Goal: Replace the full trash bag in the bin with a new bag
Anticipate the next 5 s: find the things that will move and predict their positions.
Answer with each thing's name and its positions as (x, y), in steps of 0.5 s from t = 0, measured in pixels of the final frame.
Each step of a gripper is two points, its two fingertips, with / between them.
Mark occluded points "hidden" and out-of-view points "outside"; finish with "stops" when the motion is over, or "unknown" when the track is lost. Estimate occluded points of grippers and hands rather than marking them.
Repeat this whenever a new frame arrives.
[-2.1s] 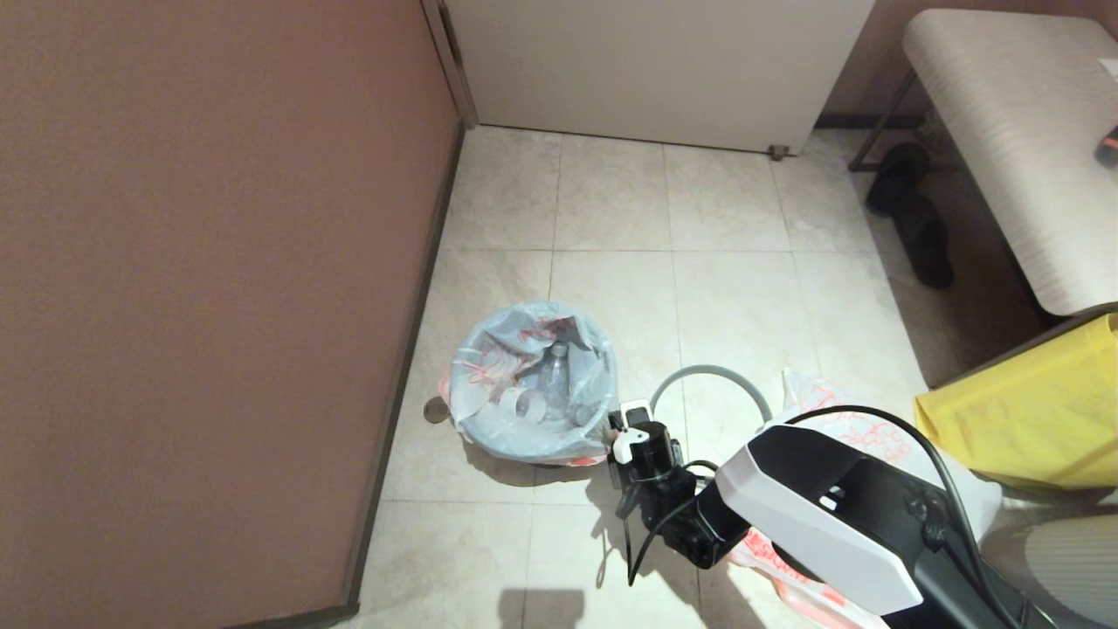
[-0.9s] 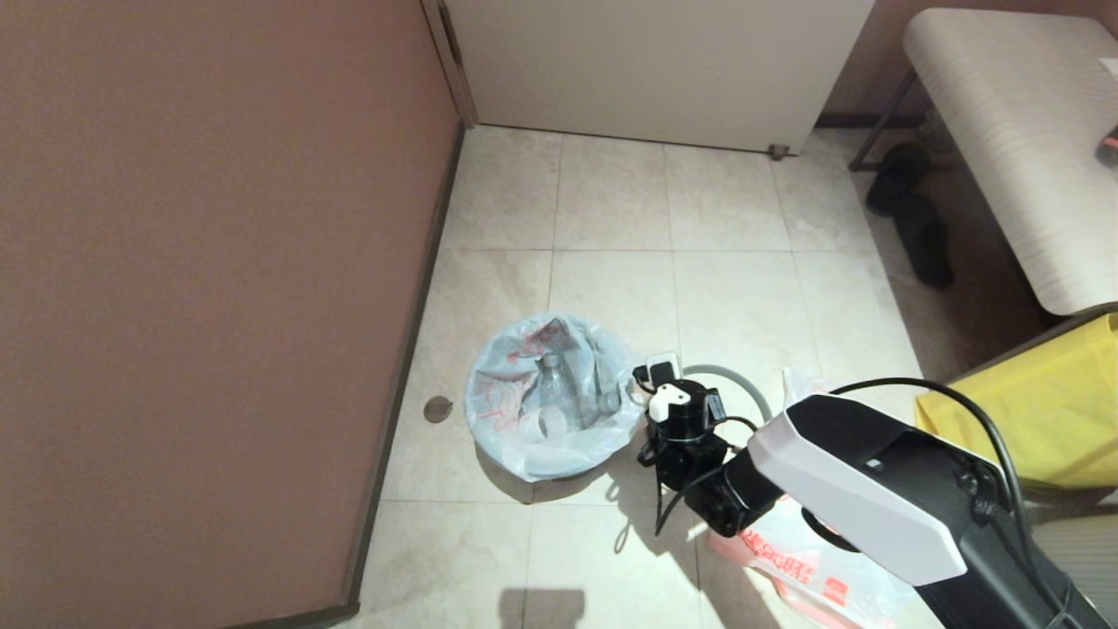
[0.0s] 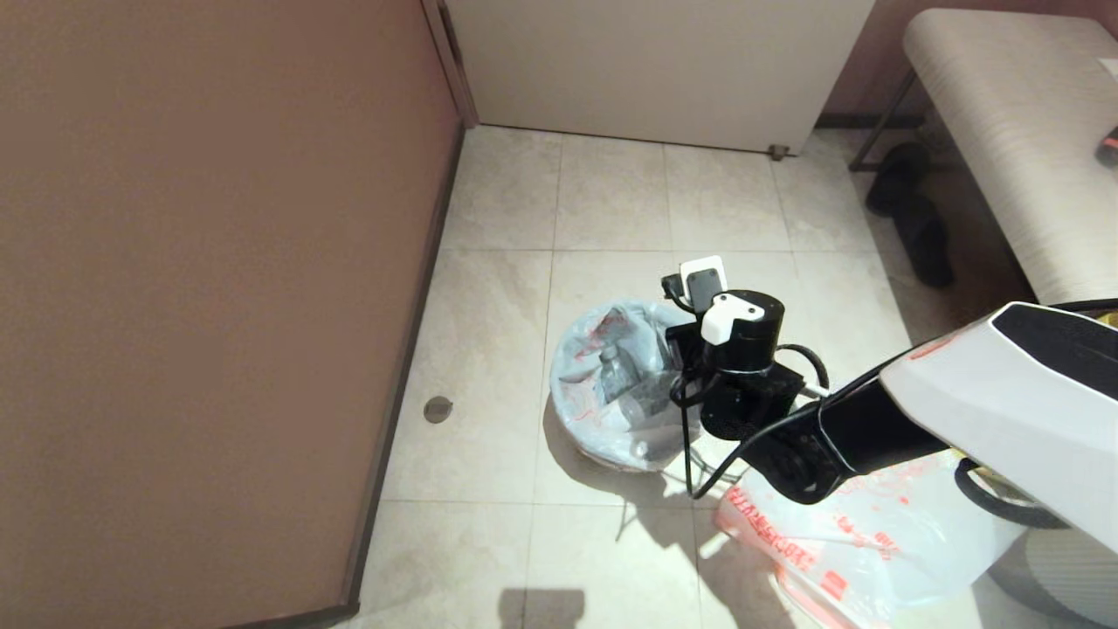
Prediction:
robot's right gripper: (711, 307)/(713, 306) (721, 300)/(723, 300) (749, 320)/(755, 322) (756, 288)/(766, 314) (732, 312)/(737, 341) (716, 340)/(724, 369) (722, 297)/(718, 335) (746, 272)/(724, 317) (745, 291)/(732, 331) (725, 322)/(719, 358) (721, 334)/(719, 367)

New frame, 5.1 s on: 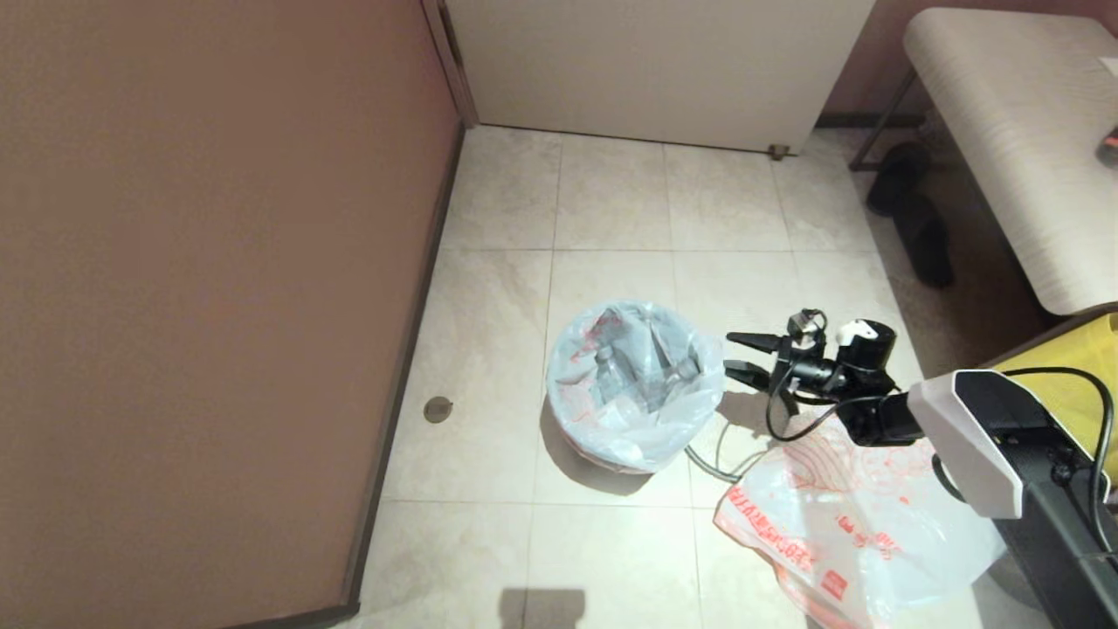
robot's right gripper: (725, 333)/(724, 367) (703, 347)/(705, 377) (706, 327)/(703, 358) (716, 320)/(711, 350) (712, 329)/(711, 354) (703, 340)/(706, 368) (694, 317)/(690, 350) (692, 309)/(687, 344) (698, 321)/(696, 357) (692, 330)/(692, 366) (685, 332)/(685, 367)

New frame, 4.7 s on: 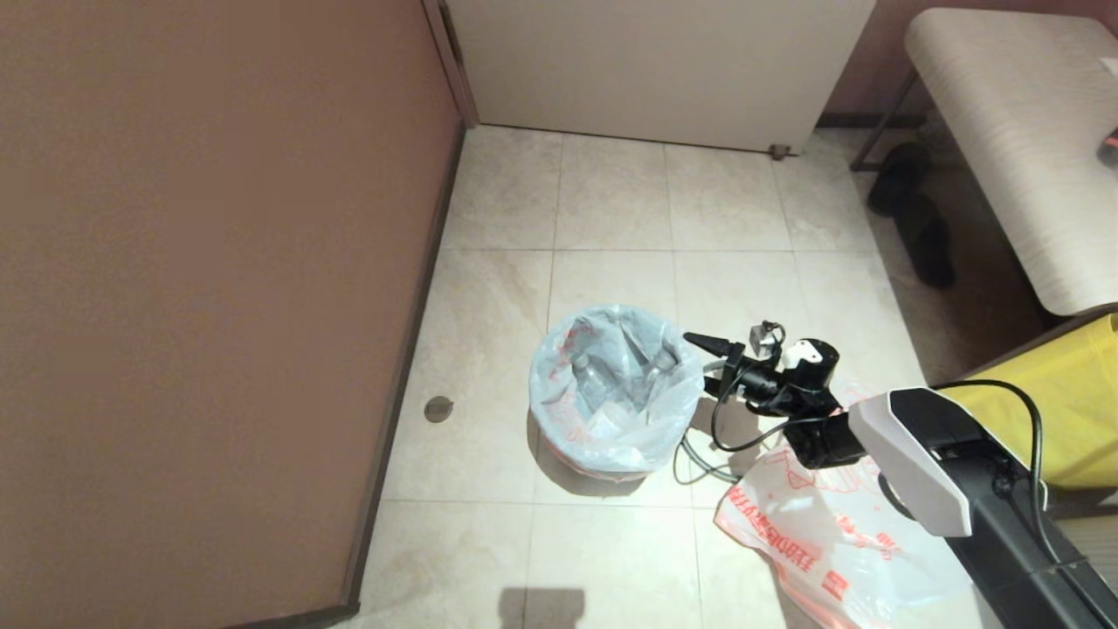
robot's right gripper: (689, 331)/(688, 366) (687, 332)/(687, 366) (687, 325)/(685, 360) (695, 306)/(684, 343) (697, 299)/(682, 337) (700, 304)/(688, 332) (693, 318)/(693, 319) (704, 304)/(704, 305) (696, 280)/(696, 281) (707, 248)/(706, 249) (716, 280)/(707, 303)

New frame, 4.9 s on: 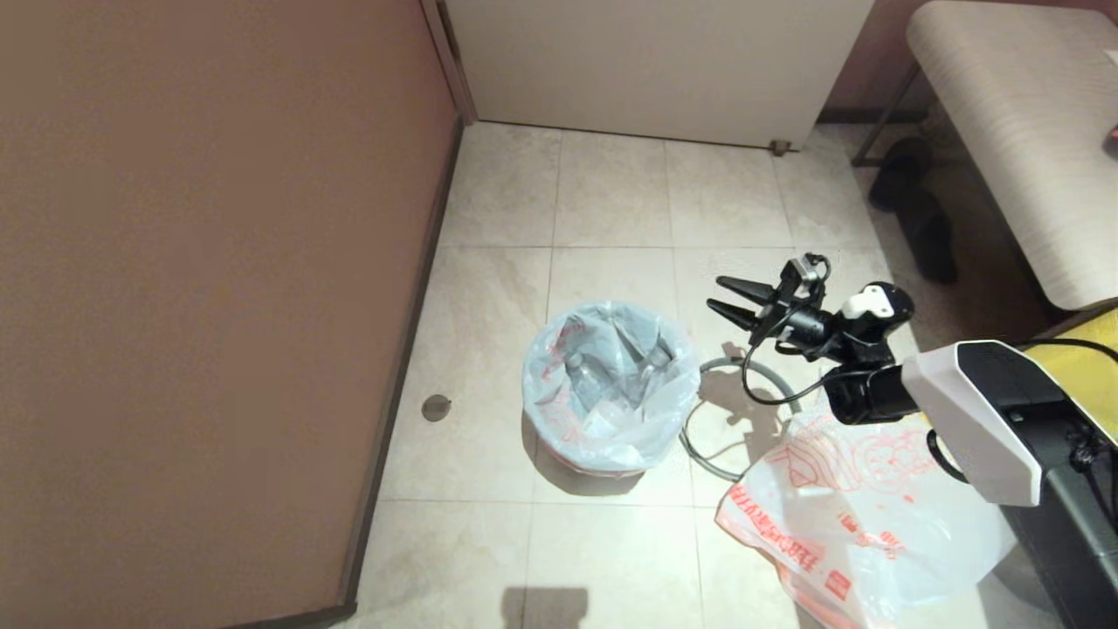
black trash bin: (608, 390) (608, 390) (604, 390) (599, 391) (601, 389) (609, 385) (616, 381) (613, 380) (608, 378) (614, 371) (636, 357)
filled white and red plastic bag: (610, 388) (610, 388) (606, 389) (601, 389) (603, 387) (611, 383) (619, 378) (616, 375) (612, 373) (616, 364) (636, 350)
robot's right gripper: (718, 274)/(709, 294) (703, 323)/(701, 354) (682, 338)/(682, 372) (685, 306)/(672, 349) (682, 308)/(668, 350) (679, 319)/(671, 341) (674, 333)/(673, 334) (687, 316)/(686, 317) (691, 294)/(690, 295) (688, 276)/(687, 278) (691, 278)/(691, 280)

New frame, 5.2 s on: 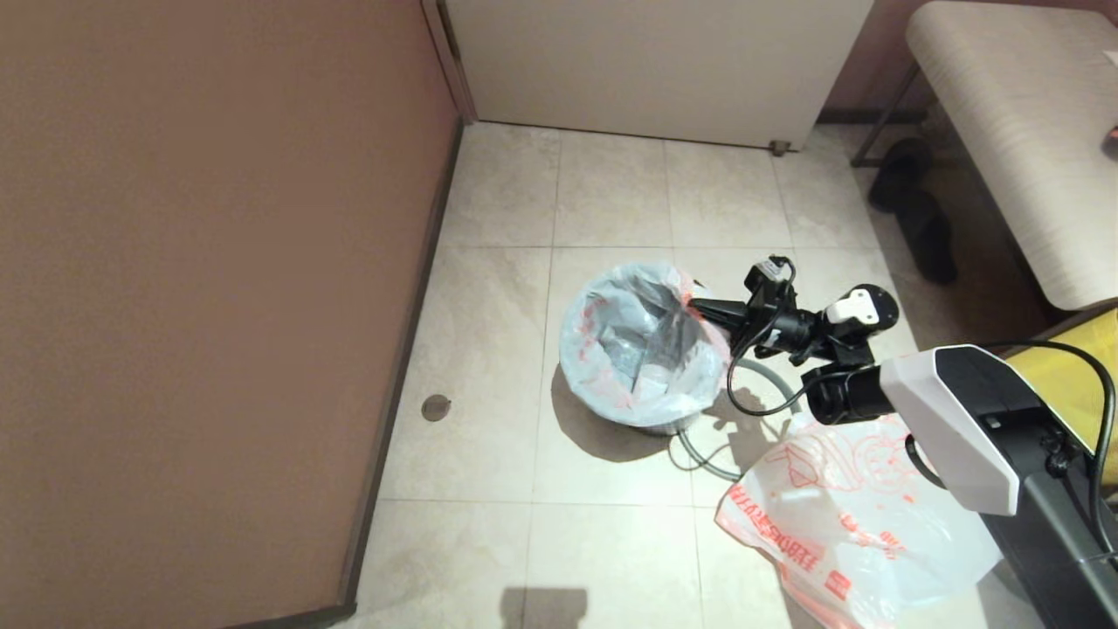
black trash bin: (645, 351) (632, 359) (620, 367) (608, 374) stops
filled white and red plastic bag: (645, 344) (633, 351) (622, 359) (611, 365) stops
robot's right gripper: (684, 299)/(684, 300) (665, 338)/(665, 338) (719, 311)/(718, 311) (763, 301)/(763, 302) (830, 295)/(830, 296) (776, 299)/(776, 299) (726, 309)/(739, 310) (693, 318)/(728, 318) (675, 333)/(717, 331) (668, 330)/(703, 327) (681, 330)/(682, 330)

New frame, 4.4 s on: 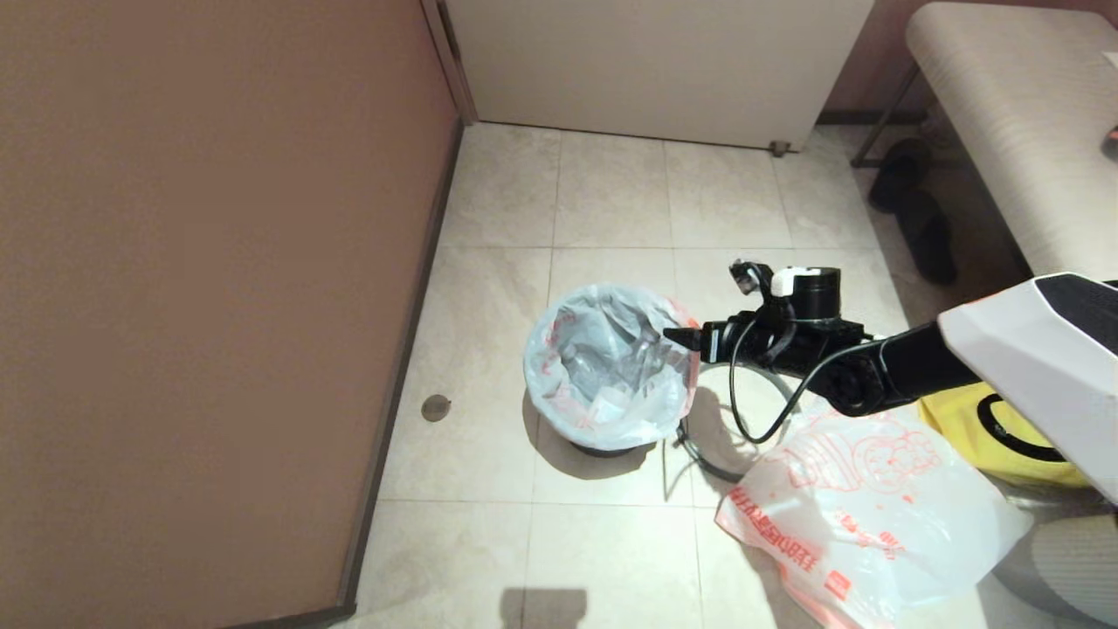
black trash bin: (608, 374) (607, 373) (607, 373) (604, 377) (596, 400) (603, 431) (662, 482) (632, 463) (602, 445) (577, 408) (565, 389)
filled white and red plastic bag: (611, 365) (611, 365) (610, 365) (604, 367) (577, 377) (573, 403) (643, 481) (604, 462) (564, 444) (558, 403) (546, 364)
robot's right gripper: (667, 329)/(708, 326) (682, 330)/(683, 330) (685, 322)/(686, 322) (668, 305)/(669, 305) (590, 363)/(591, 364) (593, 377)/(594, 378) (642, 465)/(643, 465) (582, 433)/(583, 433) (548, 405)/(549, 405) (572, 313)/(574, 313) (565, 310)/(567, 310)

